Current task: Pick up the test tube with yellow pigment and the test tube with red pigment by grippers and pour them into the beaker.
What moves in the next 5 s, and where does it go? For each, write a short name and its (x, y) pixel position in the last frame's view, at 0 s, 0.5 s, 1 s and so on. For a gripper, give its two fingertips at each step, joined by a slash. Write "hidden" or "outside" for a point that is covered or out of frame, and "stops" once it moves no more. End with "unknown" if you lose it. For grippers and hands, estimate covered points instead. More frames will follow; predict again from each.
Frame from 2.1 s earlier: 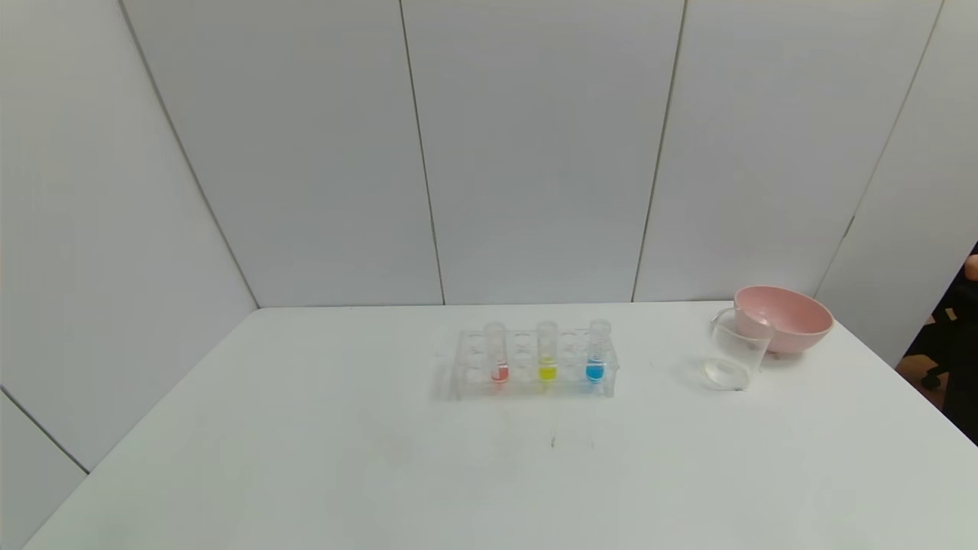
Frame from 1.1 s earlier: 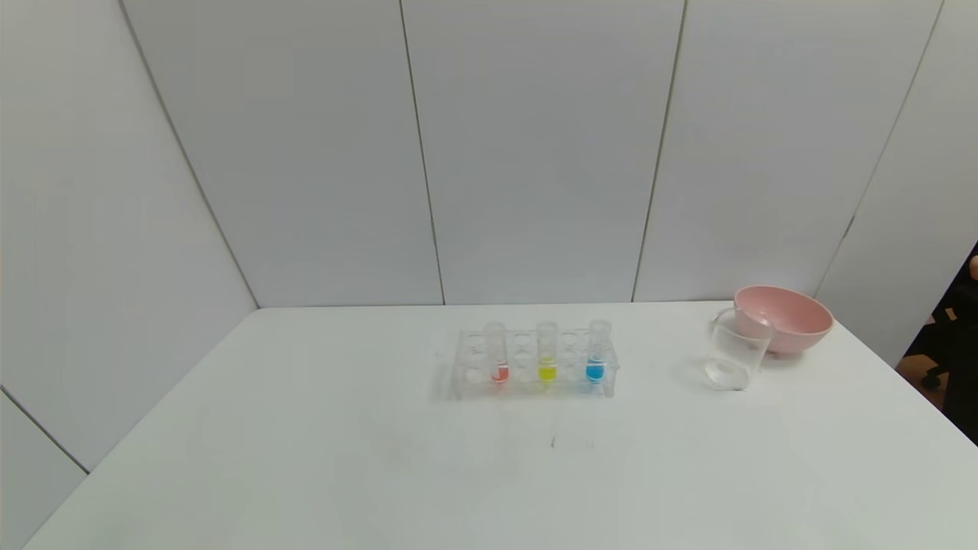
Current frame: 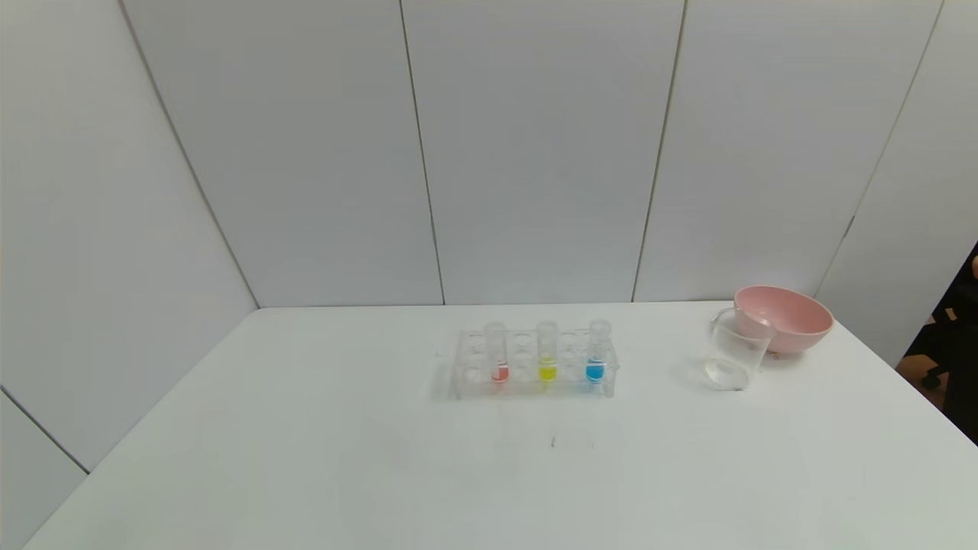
robot's right gripper: outside outside outside (881, 400)/(966, 388) (779, 395)/(864, 385) (666, 388)/(753, 374) (561, 404)/(649, 385) (485, 398)/(570, 380) (458, 381)/(534, 367) (460, 358)/(527, 350) (457, 342)/(520, 332)

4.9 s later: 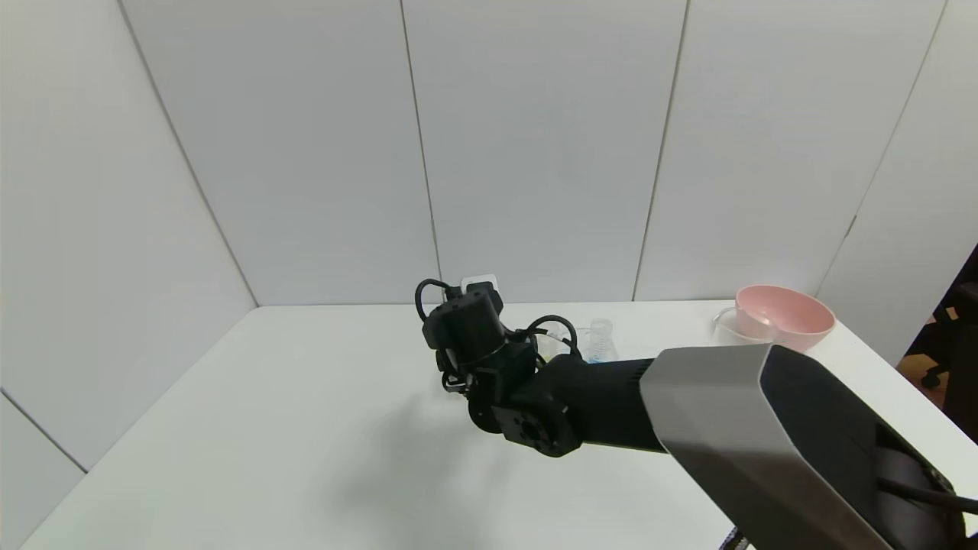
test tube with red pigment: hidden hidden hidden hidden hidden hidden hidden hidden hidden (513, 318) (553, 357)
robot's right gripper: (456, 341)/(520, 331) (465, 342)/(526, 333) (470, 335)/(531, 328) (470, 335)/(530, 329) (485, 335)/(515, 332) (493, 335)/(510, 333) (494, 336)/(511, 334) (497, 321)/(514, 320) (500, 288)/(519, 286) (507, 294)/(527, 291) (541, 336)/(561, 329)

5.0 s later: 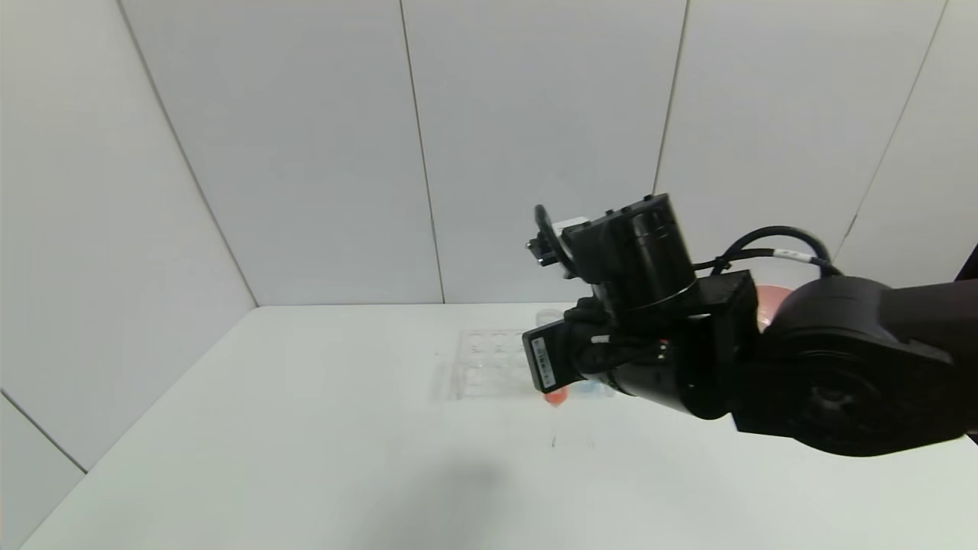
test tube with red pigment: (553, 357) (631, 353) (707, 348) (764, 347) (813, 342) (814, 321) (813, 302) (808, 300) (809, 298) stops
robot's right gripper: (541, 336)/(561, 329) (621, 348)/(638, 337) (690, 332)/(703, 321) (752, 320)/(763, 309) (798, 331)/(808, 320) (810, 307)/(819, 296) (785, 292)/(792, 281) (785, 298)/(791, 286) (785, 295)/(791, 282) stops

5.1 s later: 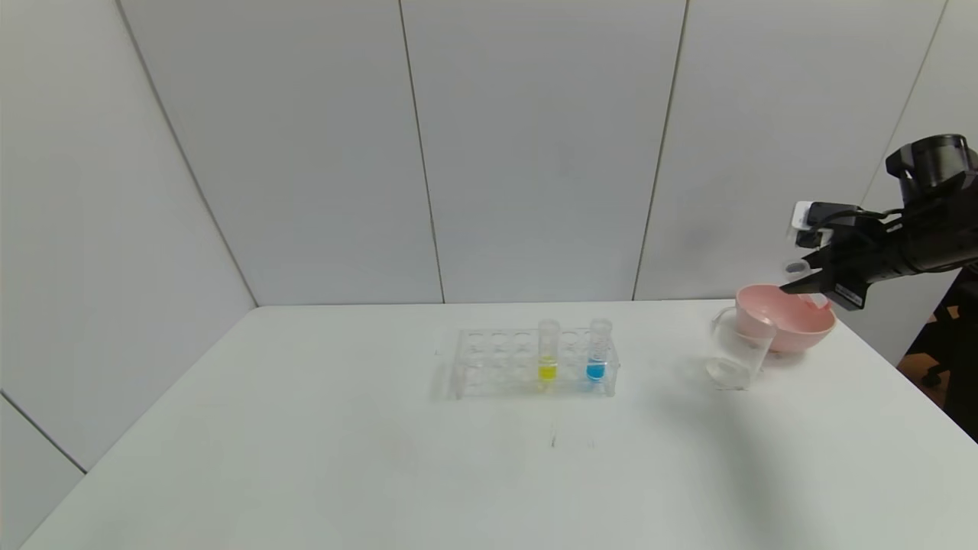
robot's right gripper: (786, 288)/(790, 273) (789, 298)/(791, 282) (788, 303)/(788, 287) (771, 305)/(771, 289) (775, 309)/(773, 293) (773, 308)/(771, 292) (780, 308)/(778, 292) (784, 308)/(782, 291) (788, 311)/(786, 294) (801, 314)/(798, 297) (792, 316)/(789, 299)

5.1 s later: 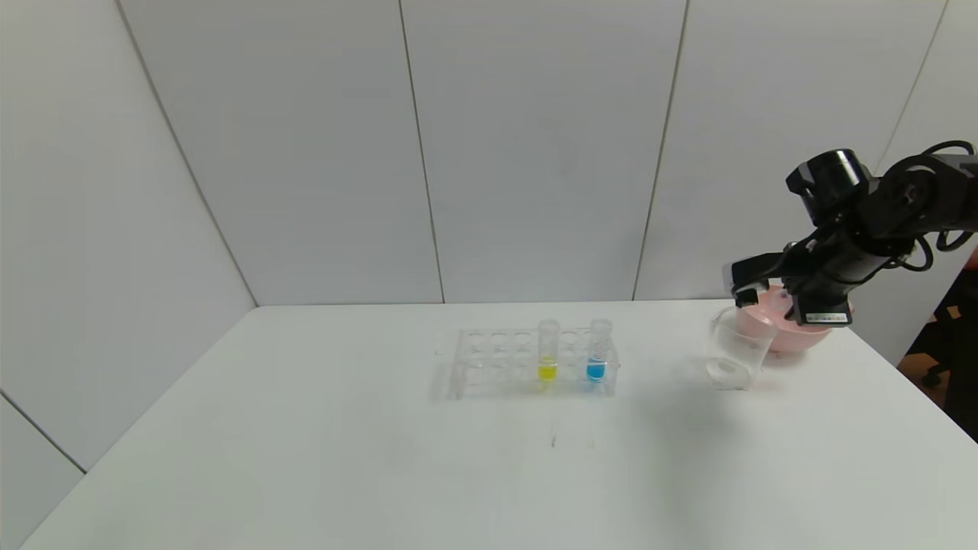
test tube with red pigment: (808, 304) (814, 304) (815, 305) (809, 305) (809, 302) (813, 298) (810, 294) (797, 295) (788, 278) (808, 251) (848, 210)
robot's right gripper: (789, 315)/(786, 298) (792, 314)/(789, 297) (798, 311)/(794, 294) (792, 310)/(788, 294) (791, 308)/(787, 291) (795, 308)/(790, 291) (791, 306)/(786, 289) (789, 302)/(784, 285) (759, 287)/(762, 271) (774, 241)/(786, 230) (834, 169)/(850, 165)

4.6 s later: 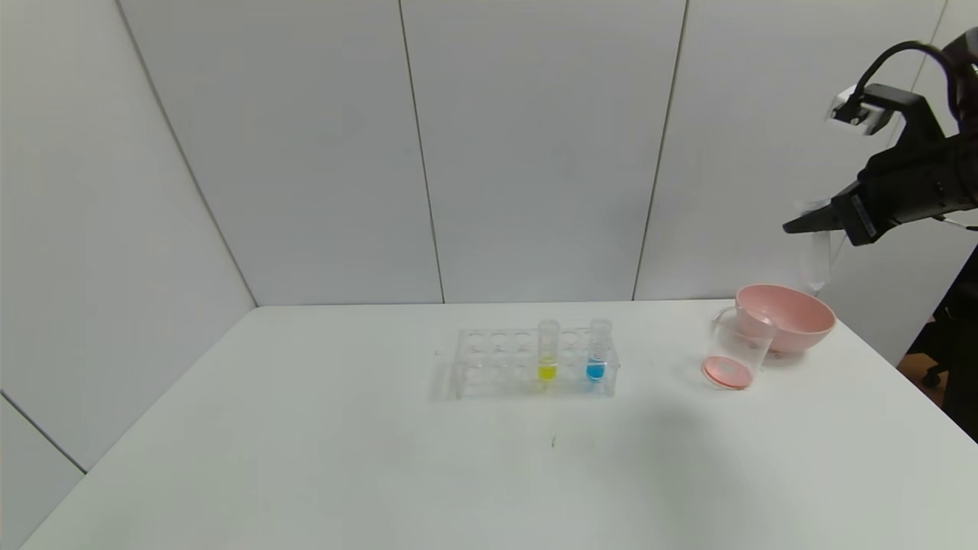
test tube with red pigment: (813, 246) (856, 201) (842, 222) (808, 263) (793, 291) (790, 302) (789, 304) (790, 303) (790, 302) (790, 301) (782, 306)
robot's right gripper: (787, 230)/(800, 221) (845, 160)/(861, 158) (839, 195)/(857, 195) (802, 233)/(818, 233) (790, 271)/(805, 272) (786, 281)/(801, 282) (786, 282)/(800, 282) (788, 279)/(802, 280) stops

